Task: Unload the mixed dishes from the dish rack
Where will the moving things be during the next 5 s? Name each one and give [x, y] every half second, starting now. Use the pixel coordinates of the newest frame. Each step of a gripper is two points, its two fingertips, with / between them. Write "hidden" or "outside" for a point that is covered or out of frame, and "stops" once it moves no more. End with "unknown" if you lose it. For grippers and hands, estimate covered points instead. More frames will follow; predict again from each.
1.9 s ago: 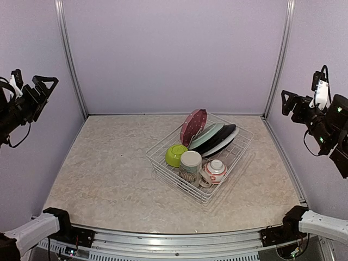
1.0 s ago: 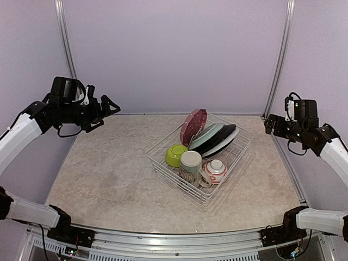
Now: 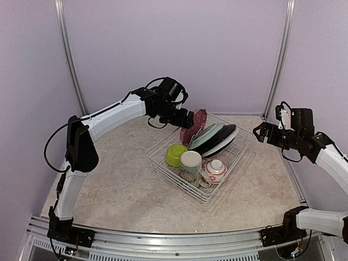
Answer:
pink polka-dot plate: [194, 128] [194, 128] [194, 128] [194, 129] [195, 129] [195, 127] [195, 119] [178, 108] [131, 111] [109, 122] [105, 129]
robot's left gripper: [175, 121]/[193, 125] [182, 124]/[192, 128] [188, 124]/[193, 126] [188, 123]/[192, 125] [190, 123]/[193, 126] [189, 119]/[193, 122] [188, 109]/[191, 111] [174, 103]/[178, 103] [114, 107]/[117, 104] [92, 124]/[93, 121] [94, 134]/[96, 131]
robot's right gripper: [254, 130]/[271, 136] [254, 134]/[271, 139] [254, 135]/[271, 140] [255, 134]/[272, 140] [255, 134]/[272, 140] [255, 134]/[272, 140] [255, 132]/[272, 139] [255, 134]/[271, 141] [252, 141]/[270, 147] [256, 130]/[275, 137] [250, 134]/[268, 139]

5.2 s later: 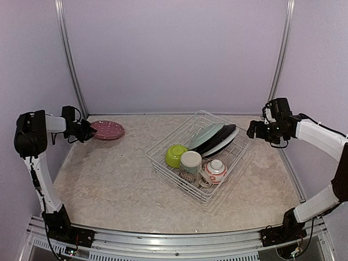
light teal flower plate: [207, 136] [207, 136] [207, 136] [207, 136] [207, 136] [207, 136] [207, 136] [206, 136] [205, 135] [203, 132] [201, 132]
robot's left gripper: [95, 134]/[96, 131] [92, 140]/[98, 130] [89, 134]/[101, 120] [102, 122]/[118, 111] [135, 111]/[154, 105] [176, 116]/[195, 119] [192, 131]/[207, 139] [193, 134]/[208, 144] [196, 132]/[206, 139] [190, 128]/[198, 132] [193, 131]/[196, 133]
robot's right gripper: [248, 133]/[266, 137] [246, 131]/[264, 135] [246, 132]/[264, 136] [244, 130]/[261, 135] [230, 127]/[244, 132] [231, 126]/[246, 131] [233, 126]/[249, 131] stops

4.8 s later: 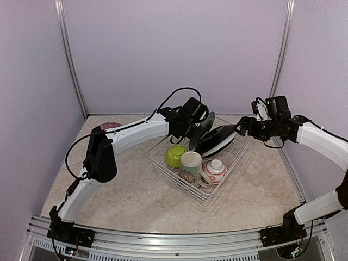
light teal flower plate: [202, 132] [201, 132] [202, 132] [204, 123] [189, 113] [137, 110] [105, 117] [98, 123] [103, 128] [104, 130] [104, 132]
robot's left gripper: [191, 129]/[197, 133] [193, 130]/[196, 132] [194, 130]/[196, 132] [196, 123]/[198, 125] [185, 112]/[188, 113] [125, 112]/[127, 110] [95, 128]/[96, 126] [97, 135]/[97, 133] [99, 137]/[100, 135] [99, 138]/[100, 132] [94, 143]/[99, 132]

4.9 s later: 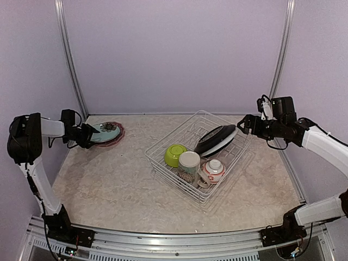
black-rimmed cream plate: [215, 139] [215, 139] [215, 139] [215, 139] [215, 139] [214, 139] [212, 137] [211, 136] [210, 136] [210, 135] [210, 134]
robot's left gripper: [95, 143]/[99, 132] [94, 137]/[106, 125] [120, 119]/[138, 112] [155, 116]/[175, 118] [166, 119]/[186, 123] [168, 118]/[188, 122] [179, 119]/[198, 123] [194, 129]/[212, 134] [197, 133]/[212, 142] [200, 131]/[207, 137] [202, 132]/[206, 136]
robot's right gripper: [238, 125]/[254, 130] [237, 126]/[253, 131] [236, 127]/[252, 132] [231, 118]/[245, 125] [225, 119]/[238, 127] [221, 119]/[235, 126] [214, 115]/[227, 123] [212, 115]/[225, 124] [211, 115]/[224, 123] [211, 115]/[224, 124] [226, 105]/[242, 115]

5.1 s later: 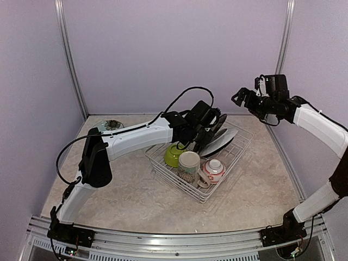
black-rimmed cream plate: [210, 134] [210, 134] [207, 133] [204, 134] [204, 134] [204, 134] [204, 135] [204, 136] [202, 134] [204, 131] [206, 121]
white wire dish rack: [199, 157] [199, 157] [198, 157] [194, 158] [192, 158] [192, 158] [192, 158] [192, 158] [191, 156] stops
robot's left gripper: [201, 132]/[206, 136] [201, 132]/[205, 135] [199, 131]/[203, 133] [193, 131]/[196, 133] [204, 125]/[204, 126] [199, 126]/[203, 130] [193, 123]/[202, 131] [190, 127]/[201, 136] [190, 134]/[190, 135] [191, 132]/[192, 133] [193, 123]/[194, 124]
robot's right gripper: [233, 98]/[249, 109] [253, 103]/[272, 111] [252, 109]/[271, 117] [251, 112]/[270, 120] [251, 114]/[269, 121] [250, 115]/[269, 122] [250, 114]/[268, 122] [248, 116]/[266, 123] [246, 118]/[264, 125] stops

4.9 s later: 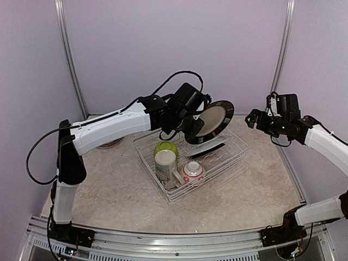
black-rimmed cream plate: [209, 122] [179, 111] [120, 103] [98, 116] [102, 124] [104, 126] [105, 129] stops
robot's left gripper: [193, 123]/[194, 124] [165, 116]/[166, 116] [111, 112]/[112, 111] [89, 125]/[90, 124] [95, 131]/[95, 130] [98, 133]/[98, 131] [97, 139]/[100, 132] [93, 143]/[102, 130] [90, 139]/[103, 126] [117, 117]/[136, 112] [154, 111]/[173, 115]
robot's right gripper: [246, 119]/[264, 126] [246, 119]/[264, 126] [245, 118]/[263, 125] [244, 118]/[261, 126] [244, 118]/[262, 126] [244, 119]/[261, 126] [244, 119]/[261, 127] [244, 119]/[261, 127] [242, 121]/[259, 128] [239, 124]/[256, 131] [225, 124]/[237, 135]

